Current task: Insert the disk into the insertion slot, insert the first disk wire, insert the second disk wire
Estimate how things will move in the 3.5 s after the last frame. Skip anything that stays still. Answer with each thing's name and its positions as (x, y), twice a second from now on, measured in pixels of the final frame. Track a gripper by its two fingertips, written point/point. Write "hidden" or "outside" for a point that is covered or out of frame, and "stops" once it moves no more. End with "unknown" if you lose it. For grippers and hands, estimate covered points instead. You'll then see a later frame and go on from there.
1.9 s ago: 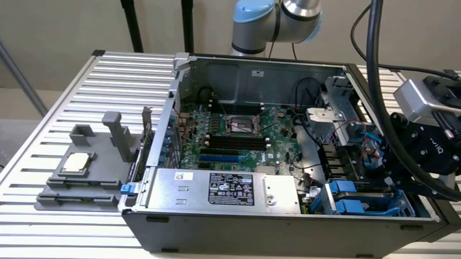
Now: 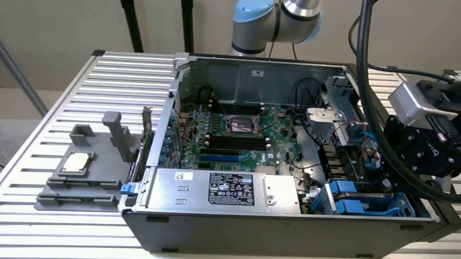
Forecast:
gripper: (379, 181)/(380, 185) (378, 181)/(379, 185) (377, 180)/(379, 184) (378, 180)/(379, 184) (377, 178)/(380, 185) (383, 173)/(386, 181) (380, 171)/(384, 180) (373, 170)/(376, 179)

